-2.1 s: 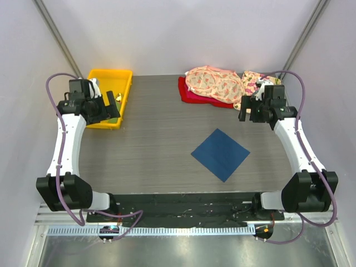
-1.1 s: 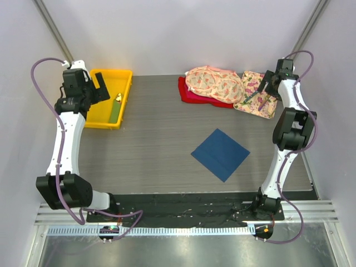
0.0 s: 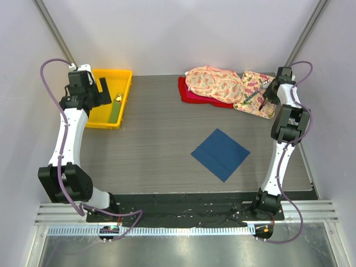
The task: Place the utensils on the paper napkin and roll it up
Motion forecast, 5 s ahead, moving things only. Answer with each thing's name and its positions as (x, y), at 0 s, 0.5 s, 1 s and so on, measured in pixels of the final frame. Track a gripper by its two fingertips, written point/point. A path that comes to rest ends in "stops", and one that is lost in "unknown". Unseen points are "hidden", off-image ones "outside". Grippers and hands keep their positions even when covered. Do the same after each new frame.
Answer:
iridescent knife: (266, 98) (267, 98) (269, 92) (271, 86) (254, 102) (231, 125) (221, 137) (219, 138) stops
robot's left gripper: (86, 103)/(107, 98) (88, 106)/(108, 101) (88, 103)/(109, 97) (93, 102)/(112, 96) (99, 100)/(118, 95) (109, 105)/(126, 100) (112, 115)/(128, 109) (113, 116)/(129, 110) stops
robot's right gripper: (265, 99)/(272, 102) (267, 100)/(269, 100) (268, 97)/(269, 98) (270, 86)/(272, 87) (264, 96)/(266, 97) (233, 124)/(235, 124) (222, 140)/(224, 141) (220, 140)/(221, 141) (219, 144)/(221, 144) (217, 141)/(219, 142) (215, 140)/(221, 141)

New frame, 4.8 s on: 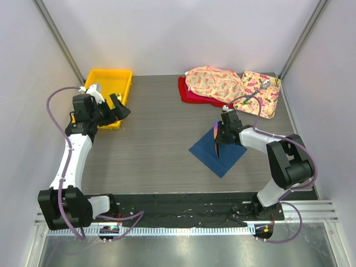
blue paper napkin: (218, 151) (219, 151) (219, 151) (219, 151) (212, 151) (196, 150) (189, 150) (187, 149) stops
iridescent knife: (216, 139) (218, 139) (219, 139) (219, 139) (212, 139) (196, 138) (189, 138) (186, 138) stops
robot's left gripper: (113, 117)/(129, 110) (128, 118)/(144, 115) (186, 134)/(191, 134) (205, 140)/(206, 140) (194, 144)/(194, 144) (173, 144)/(174, 144) (167, 145)/(168, 145) (165, 145)/(166, 145) (161, 120)/(171, 117) (147, 109)/(164, 107) (141, 112)/(160, 111)
robot's right gripper: (216, 140)/(219, 141) (213, 140)/(223, 142) (221, 125)/(238, 128) (230, 132)/(243, 137) (228, 136)/(240, 140) (223, 136)/(228, 138) (208, 145)/(210, 145) (208, 141)/(210, 141) (218, 98)/(229, 101) (254, 88)/(264, 93) (254, 89)/(263, 94)

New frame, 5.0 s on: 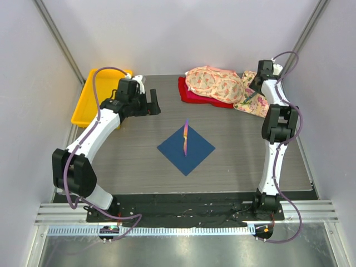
green-handled spoon: (256, 92) (256, 93) (263, 87) (245, 93) (206, 124) (194, 132) (192, 134) (191, 134) stops
robot's left gripper: (142, 112)/(160, 110) (139, 116)/(157, 114) (137, 113)/(155, 111) (133, 111)/(151, 107) (132, 113)/(150, 108) (133, 114)/(150, 109) (133, 114)/(150, 109) (133, 114)/(150, 110) (133, 115)/(150, 110) stops
robot's right gripper: (254, 89)/(263, 95) (253, 93)/(259, 96) (262, 95)/(263, 95) (247, 91)/(249, 91) (202, 131)/(203, 131) (194, 135)/(195, 135) (193, 136)/(195, 136) (192, 137)/(193, 137) (190, 137)/(191, 137) (189, 138)/(191, 138) (187, 139)/(194, 140)

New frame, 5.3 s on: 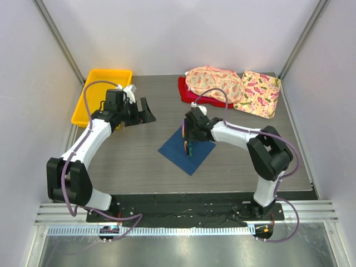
robot's left gripper: (141, 122)/(156, 119) (167, 151)/(171, 151) (165, 152)/(167, 152) (163, 149)/(167, 149) (177, 155)/(178, 163) (183, 172)/(181, 179) (185, 172)/(184, 177) (188, 173)/(188, 174) (186, 176)/(186, 177) (189, 161)/(189, 161) (189, 153)/(189, 153)
robot's right gripper: (186, 138)/(197, 138) (197, 129)/(211, 130) (198, 144)/(203, 145) (197, 144)/(201, 145) (197, 139)/(200, 140) (198, 140)/(202, 141) (198, 142)/(202, 143) stops

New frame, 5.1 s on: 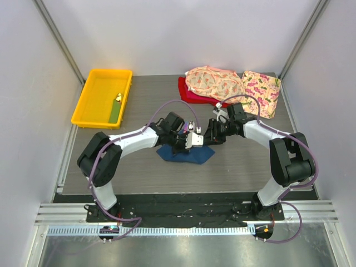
robot's left gripper: (188, 152)/(188, 153) (189, 149)/(189, 149) (188, 147)/(188, 148) (188, 147)/(188, 147) (177, 134)/(181, 139) (177, 157)/(180, 157) (179, 158)/(182, 158) (175, 158)/(179, 157) stops
robot's right gripper: (200, 143)/(204, 144) (199, 146)/(201, 147) (195, 151)/(196, 151) (192, 157)/(193, 158) (193, 159)/(194, 159) (193, 159)/(194, 159) (193, 159)/(194, 159) (194, 159)/(194, 159) (194, 158)/(194, 158) (197, 158)/(198, 158) (203, 159)/(204, 159)

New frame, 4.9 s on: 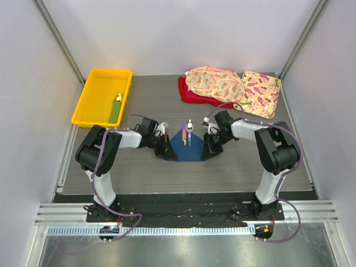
robot's left gripper: (176, 158)/(177, 158) (176, 158)/(177, 158) (176, 158)/(177, 158) (177, 157)/(179, 156) (182, 160)/(184, 160) (179, 158)/(181, 157) (173, 157)/(176, 155) (177, 157)/(180, 156) (173, 160)/(175, 159) (176, 155)/(178, 154) (180, 153)/(182, 152)
robot's right gripper: (202, 159)/(203, 159) (197, 155)/(197, 156) (193, 160)/(193, 160) stops

